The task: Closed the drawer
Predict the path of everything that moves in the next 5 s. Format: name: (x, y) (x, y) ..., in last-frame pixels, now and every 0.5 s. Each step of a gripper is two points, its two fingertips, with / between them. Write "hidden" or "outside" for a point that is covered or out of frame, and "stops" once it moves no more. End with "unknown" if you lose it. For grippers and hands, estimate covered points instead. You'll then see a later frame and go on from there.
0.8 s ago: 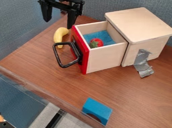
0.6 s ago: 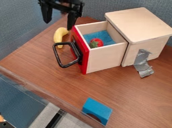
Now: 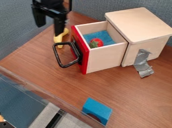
wooden drawer with red front: (96, 47) (96, 47) (96, 47) (96, 47) (96, 47) (96, 47) (96, 47) (99, 46) (107, 45) (117, 43) (126, 41)
red toy strawberry: (96, 44) (96, 44) (96, 44) (96, 44) (96, 44) (96, 44) (96, 44) (99, 43) (107, 42) (116, 40) (122, 40)
black robot gripper: (41, 26)/(58, 35) (29, 31)/(41, 43) (29, 40)/(38, 53) (29, 49)/(34, 63) (32, 53)/(37, 66) (37, 55)/(43, 67) (45, 56)/(50, 68) (51, 56)/(56, 68) (59, 56)/(65, 68) (69, 56)/(75, 68) (78, 56)/(85, 67)

